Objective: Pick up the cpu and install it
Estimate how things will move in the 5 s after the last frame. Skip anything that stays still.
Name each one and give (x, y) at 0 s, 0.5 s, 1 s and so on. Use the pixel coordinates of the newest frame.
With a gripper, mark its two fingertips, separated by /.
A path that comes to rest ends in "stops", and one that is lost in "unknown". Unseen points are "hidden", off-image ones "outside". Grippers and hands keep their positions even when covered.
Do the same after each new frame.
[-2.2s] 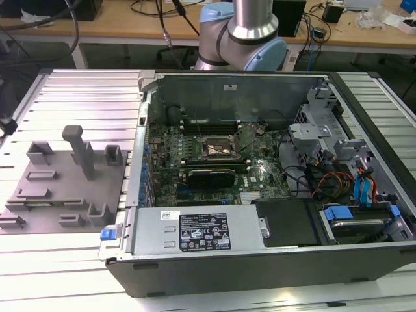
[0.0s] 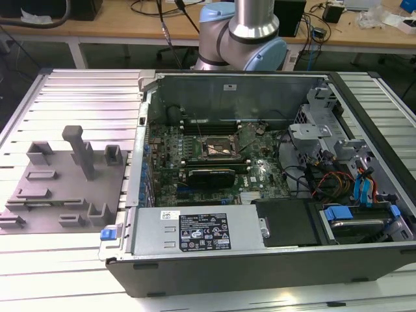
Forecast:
square silver CPU chip: hidden hidden (2, 108) (6, 108) (12, 108) (18, 108) (26, 108) (35, 108) (42, 108) (50, 108) (57, 108)
gripper: (2, 113)/outside (11, 113)/outside (22, 113)/outside (31, 113)/(2, 112) (40, 113)/(11, 112) (46, 113)/(17, 112) (54, 112)/(26, 112) (60, 112)/(31, 112) (68, 112)/(40, 112) (74, 112)/(45, 112) (81, 112)/(53, 112)

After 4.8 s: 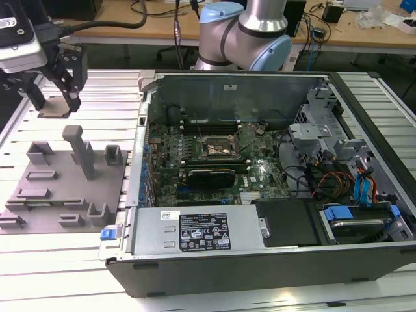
square silver CPU chip: (55, 108) (66, 108) (81, 107) (93, 107) (105, 107) (114, 107) (123, 107) (131, 107) (139, 107) (143, 107) (151, 107)
gripper: (78, 112)/(50, 112) (88, 112)/(59, 111) (103, 112)/(75, 111) (114, 112)/(86, 111) (125, 112)/(97, 111) (133, 111)/(106, 111) (143, 111)/(115, 111) (151, 111)/(123, 111) (157, 111)/(129, 111) (162, 111)/(134, 110) (167, 111)/(139, 110)

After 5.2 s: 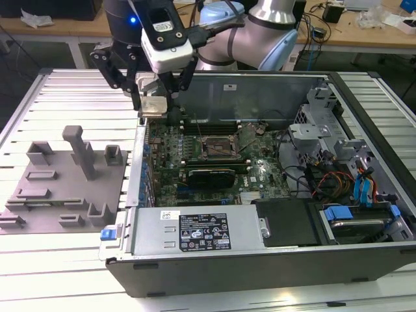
square silver CPU chip: (154, 107) (160, 107) (166, 107) (173, 107) (177, 107) (181, 107) (185, 107) (187, 107) (192, 111) (196, 114) (196, 117)
gripper: (169, 111)/(142, 110) (177, 111)/(150, 110) (182, 111)/(155, 110) (188, 111)/(161, 110) (192, 111)/(165, 110) (196, 110)/(169, 110) (199, 110)/(172, 110) (201, 110)/(174, 110) (208, 114)/(181, 113) (210, 118)/(184, 118) (210, 121)/(185, 121)

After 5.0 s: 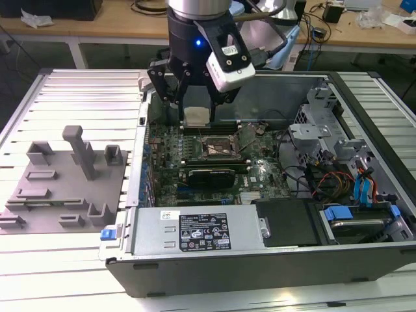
square silver CPU chip: (196, 117) (203, 121) (208, 123) (212, 123) (215, 122) (216, 121) stops
gripper: (210, 121)/(185, 121) (213, 125)/(189, 124) (222, 125)/(198, 125) (225, 126)/(202, 125) (226, 124)/(203, 124) (227, 123)/(205, 123) stops

